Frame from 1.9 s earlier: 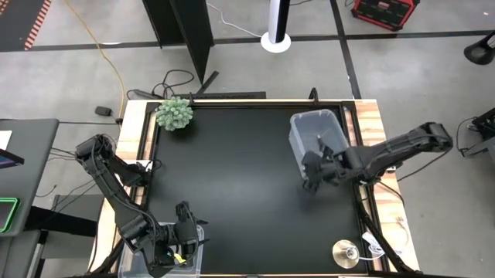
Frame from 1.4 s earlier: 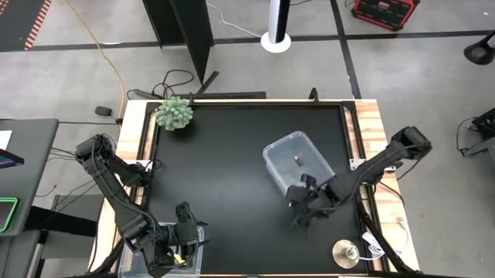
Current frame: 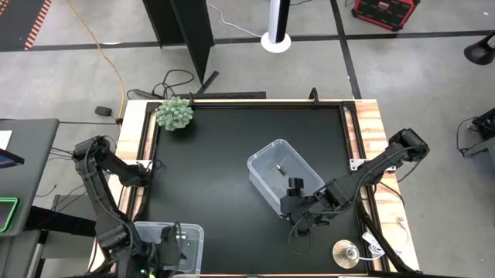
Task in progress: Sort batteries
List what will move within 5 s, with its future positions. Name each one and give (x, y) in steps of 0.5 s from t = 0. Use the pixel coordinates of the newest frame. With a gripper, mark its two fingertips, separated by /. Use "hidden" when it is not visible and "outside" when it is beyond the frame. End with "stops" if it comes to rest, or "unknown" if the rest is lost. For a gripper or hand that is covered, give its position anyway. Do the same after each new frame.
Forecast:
clear bin with copper-black batteries: (285, 177) (283, 175) (281, 175) (280, 175) (280, 175) (280, 175) (276, 177) (276, 177) (276, 175) stops
clear bin with silver batteries: (162, 250) (162, 251) (162, 247) (167, 236) (177, 226) (197, 219) (211, 216) stops
robot's left gripper: (187, 261)/(184, 274) (166, 272)/outside (166, 242)/(168, 254) (178, 225)/(181, 236) (197, 220)/(198, 231) (219, 215)/(218, 227) (235, 211)/(232, 222) (236, 212)/(233, 224) (225, 219)/(223, 233) (185, 249)/(183, 263) (178, 216)/(181, 228)
robot's right gripper: (280, 217)/(280, 202) (279, 218)/(278, 204) (276, 217)/(275, 203) (276, 217)/(275, 202) (275, 216)/(275, 202) (275, 217)/(275, 202) (268, 218)/(268, 204) (268, 215)/(267, 200) (270, 217)/(269, 202) (271, 217)/(270, 203) (267, 209)/(267, 195)

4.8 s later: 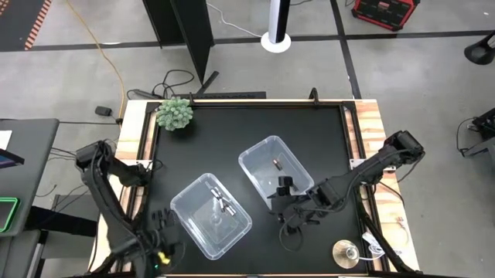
clear bin with copper-black batteries: (276, 174) (276, 169) (276, 171) (277, 170) (277, 170) (277, 170) (278, 171) (280, 174) (283, 177) (285, 180) (288, 179)
clear bin with silver batteries: (211, 216) (217, 209) (228, 204) (230, 203) (230, 203) (230, 203) (231, 202) (233, 199) (235, 195) stops
robot's left gripper: (179, 231)/(180, 244) (186, 201)/(188, 212) (198, 184)/(200, 194) (199, 181)/(201, 191) (196, 179)/(199, 190) (197, 193)/(200, 204) (206, 201)/(209, 212) (208, 196)/(211, 207) (209, 189)/(213, 200) (208, 181)/(212, 191) (209, 176)/(213, 186)
robot's right gripper: (268, 213)/(268, 198) (266, 209)/(266, 194) (264, 214)/(265, 200) (265, 220)/(266, 205) (264, 221)/(263, 206) (279, 184)/(280, 177) (281, 190)/(281, 189) (273, 203)/(273, 202) (271, 210)/(270, 209) (268, 211)/(268, 210) (268, 206)/(268, 206)

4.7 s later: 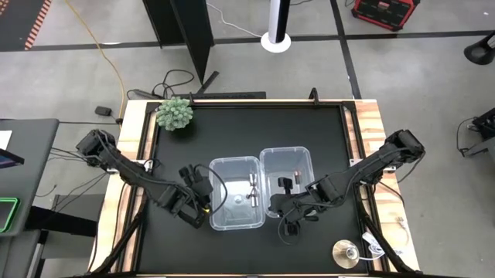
robot's left gripper: (209, 178)/(213, 188) (206, 176)/(211, 187) (203, 180)/(208, 190) (204, 178)/(209, 188) (204, 177)/(209, 188) (208, 178)/(212, 189) (203, 190)/(206, 202) (206, 206)/(206, 206) (215, 196)/(215, 196) (207, 178)/(207, 178) (208, 168)/(208, 168)
robot's right gripper: (268, 211)/(268, 210) (267, 200)/(267, 199) (269, 209)/(269, 209) (265, 239)/(264, 238) (259, 239)/(259, 239) (267, 244)/(267, 244) (267, 251)/(267, 251) (292, 211)/(292, 211) (315, 180)/(315, 180) (322, 172)/(322, 172) (317, 178)/(317, 178)

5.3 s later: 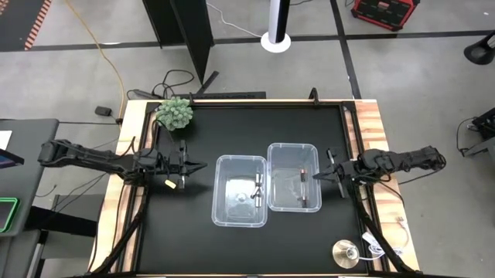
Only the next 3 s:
robot's left gripper: (207, 164)/(207, 164) (198, 164)/(198, 164) (195, 163)/(195, 163) stops

